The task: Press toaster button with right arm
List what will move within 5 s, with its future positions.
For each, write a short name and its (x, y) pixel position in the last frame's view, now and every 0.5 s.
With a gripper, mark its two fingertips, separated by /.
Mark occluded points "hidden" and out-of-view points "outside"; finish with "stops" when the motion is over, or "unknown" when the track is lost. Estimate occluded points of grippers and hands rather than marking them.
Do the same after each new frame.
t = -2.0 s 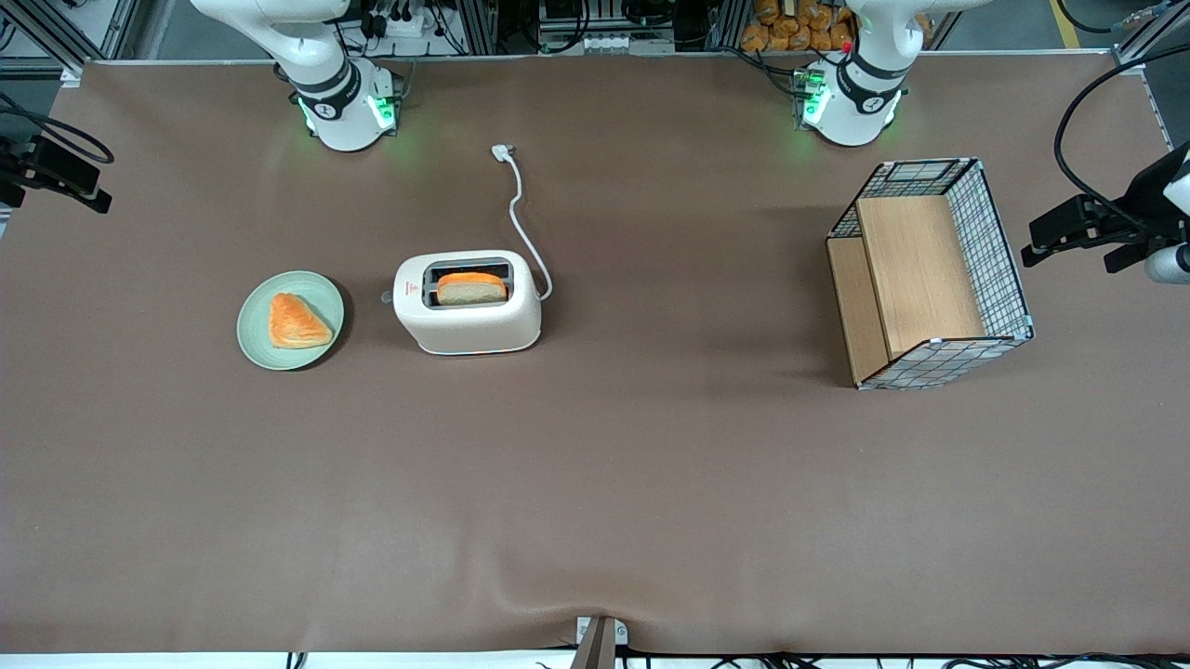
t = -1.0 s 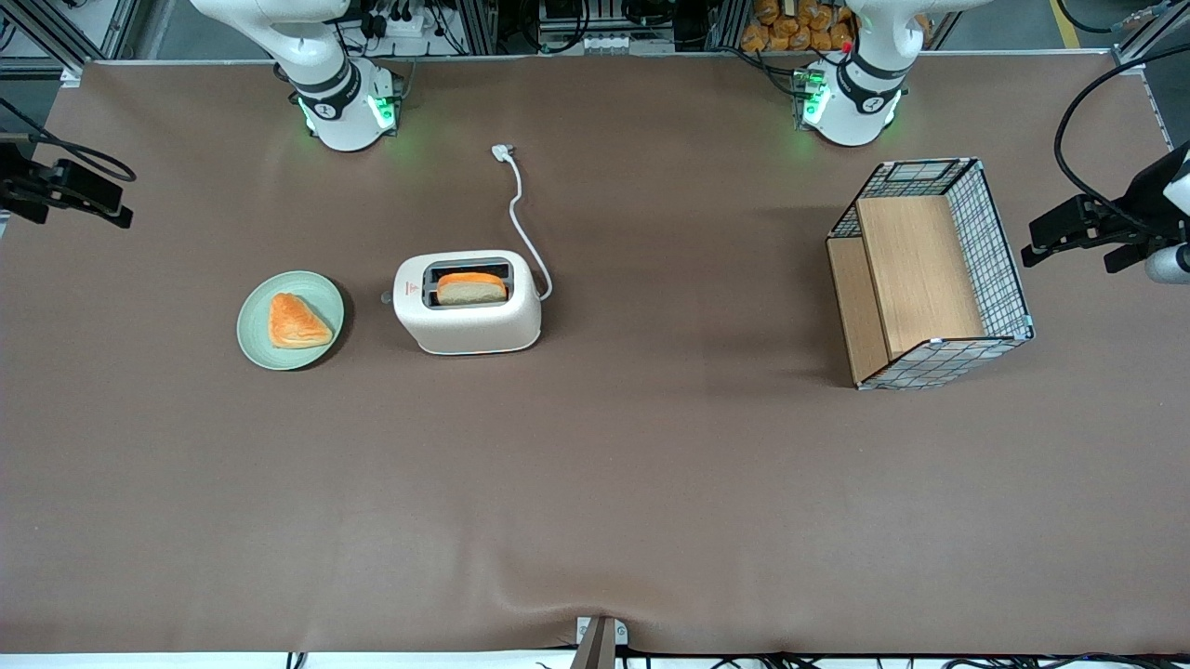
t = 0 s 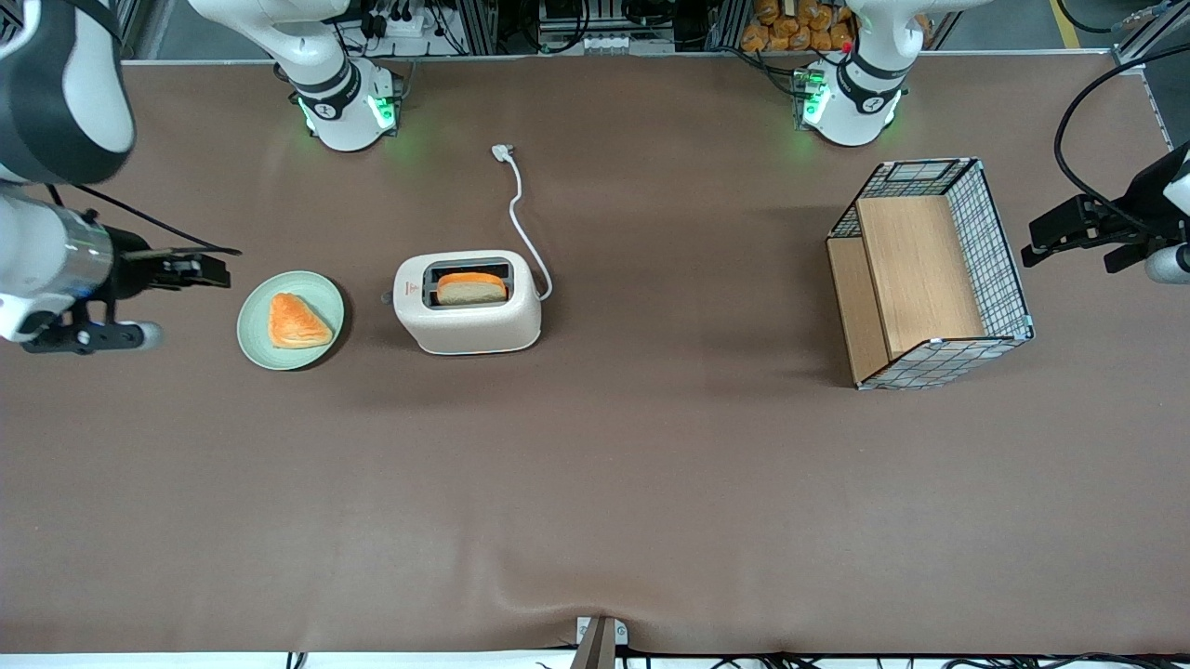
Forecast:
gripper: (182, 283)/(227, 280) (255, 293)/(256, 293) (308, 311)/(309, 311) (339, 308)/(340, 308) (377, 298)/(378, 298) (382, 297)/(383, 297) (386, 297)/(386, 297) (390, 300)/(390, 300) (393, 304)/(393, 304) stops

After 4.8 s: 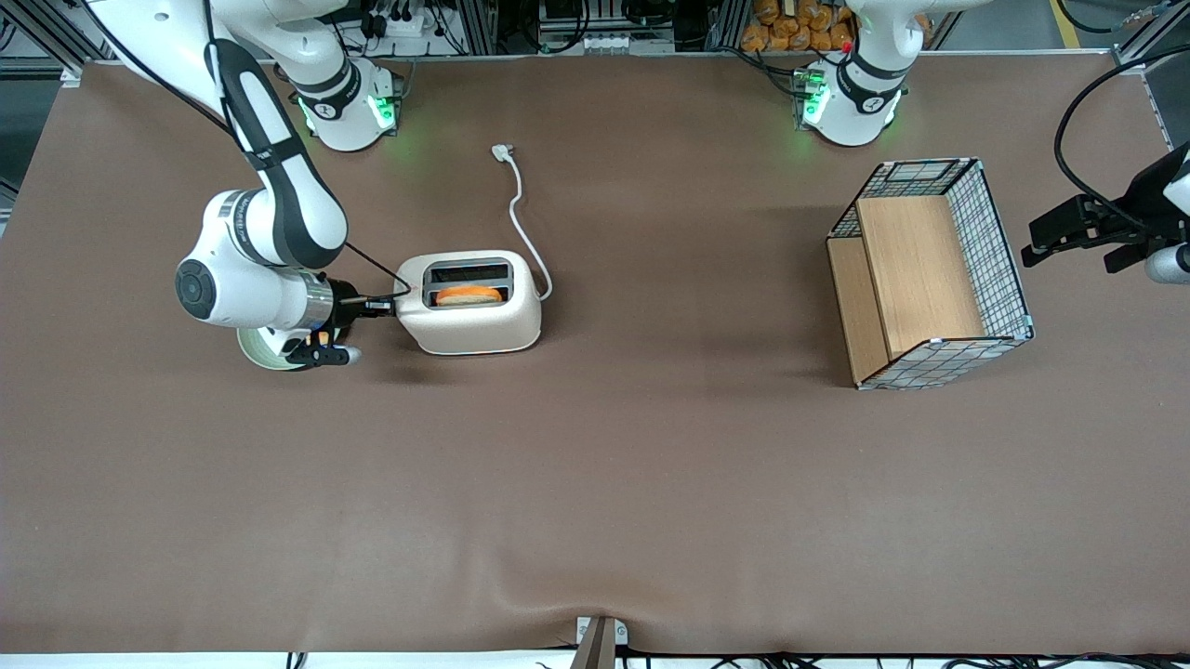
gripper: (395, 309)/(395, 309) (395, 310)/(396, 310) (395, 310)/(396, 310) (397, 305)/(398, 305) (397, 294)/(398, 294) (365, 287)/(365, 287) (285, 287)/(321, 286) (184, 292)/(247, 291) (118, 274)/(189, 274) (49, 242)/(126, 243) (23, 256)/(105, 253)

